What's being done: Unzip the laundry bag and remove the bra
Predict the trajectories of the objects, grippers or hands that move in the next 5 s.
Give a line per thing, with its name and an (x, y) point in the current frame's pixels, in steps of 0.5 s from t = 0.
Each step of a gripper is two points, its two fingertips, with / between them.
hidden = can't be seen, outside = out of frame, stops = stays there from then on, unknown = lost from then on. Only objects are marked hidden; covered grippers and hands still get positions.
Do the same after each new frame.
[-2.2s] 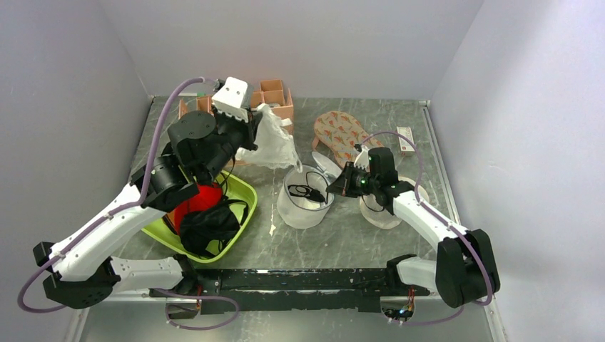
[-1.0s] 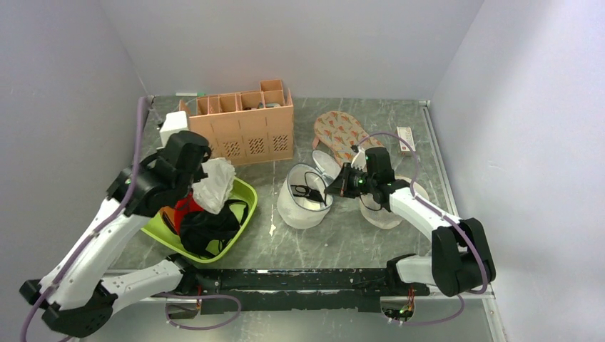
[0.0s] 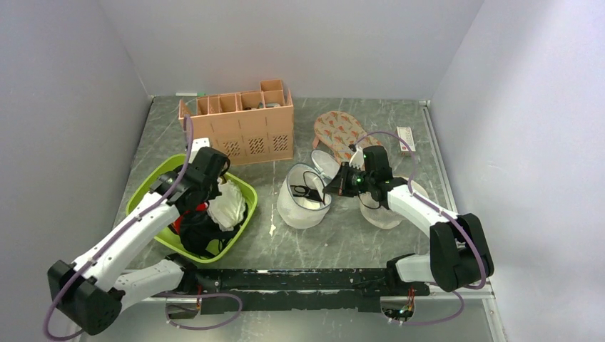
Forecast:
white bra with black straps: (306, 193) (306, 193) (304, 194) (302, 195) (303, 196) (305, 198) (305, 198) (305, 198) (302, 194) (300, 178) (264, 166)
robot's left gripper: (207, 189)/(207, 189) (193, 191)/(212, 185) (197, 166)/(223, 159) (266, 174)/(286, 178) (306, 188)/(317, 193) (309, 203)/(316, 207) (313, 195)/(325, 199) (320, 192)/(322, 193) (314, 172)/(314, 172) (282, 126)/(282, 126) (218, 87)/(218, 87)

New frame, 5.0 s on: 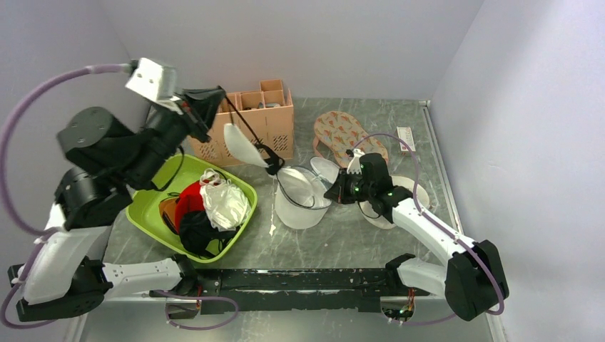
white bra with black straps: (268, 164) (203, 187) (196, 184) (168, 197) (170, 196) (181, 193) stops
robot's left gripper: (223, 89)/(223, 89) (169, 94)/(169, 94) (183, 139)/(183, 139) (155, 141)/(155, 141) (173, 191)/(173, 191) (202, 201)/(202, 201) (207, 196)/(213, 183) (188, 183)/(202, 164) (178, 178)/(196, 159) (213, 173)/(231, 163) (273, 180)/(294, 182)
robot's right gripper: (325, 195)/(326, 195) (324, 195)/(325, 195) (322, 195)/(323, 195) (322, 196)/(322, 196) (321, 196)/(322, 196) (322, 195)/(323, 195) (321, 195)/(321, 195) (320, 193)/(324, 192) (323, 183)/(335, 181) (324, 178)/(342, 176) (334, 174)/(352, 175)

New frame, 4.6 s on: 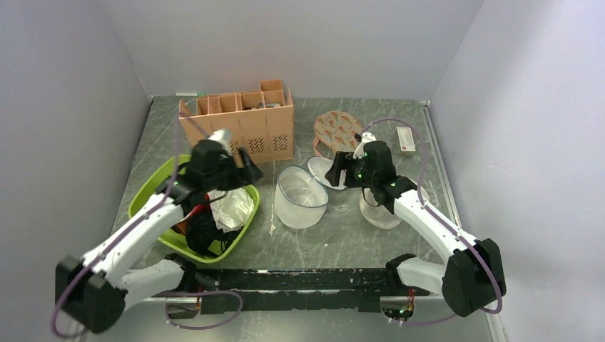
white mesh laundry bag with blue trim: (306, 194) (307, 194) (307, 193) (307, 193) (305, 193) (307, 190) (310, 186) (309, 181) (314, 177) (319, 189) (316, 193)
robot's left gripper: (241, 178)/(261, 173) (274, 181)/(292, 183) (275, 184)/(286, 185) (278, 189)/(283, 190) (278, 191)/(282, 191) (278, 191)/(282, 191) (269, 185)/(287, 188) (262, 176)/(284, 179) (259, 176)/(282, 179) stops
robot's right gripper: (327, 175)/(346, 174) (338, 177)/(350, 179) (345, 183)/(353, 185) (340, 182)/(349, 185) (336, 182)/(342, 187) (335, 176)/(336, 176) (348, 161)/(348, 162) (342, 148)/(343, 148) (346, 143)/(348, 142) (337, 160)/(338, 159) (317, 191)/(317, 191)

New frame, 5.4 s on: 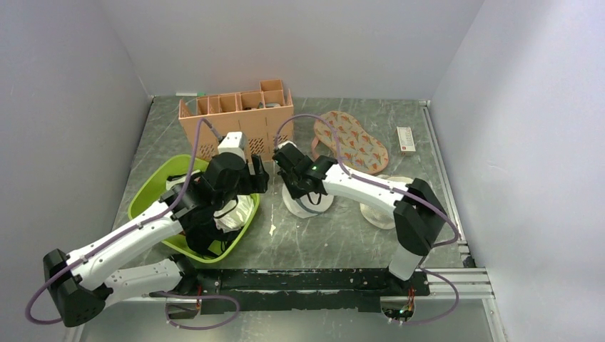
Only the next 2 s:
robot's left gripper: (244, 175)/(268, 175) (238, 175)/(264, 175) (233, 164)/(256, 159) (193, 127)/(220, 122) (148, 112)/(181, 111)
robot's right gripper: (294, 192)/(295, 192) (287, 207)/(295, 203) (311, 171)/(334, 167) (351, 139)/(379, 140) (386, 115)/(420, 116)

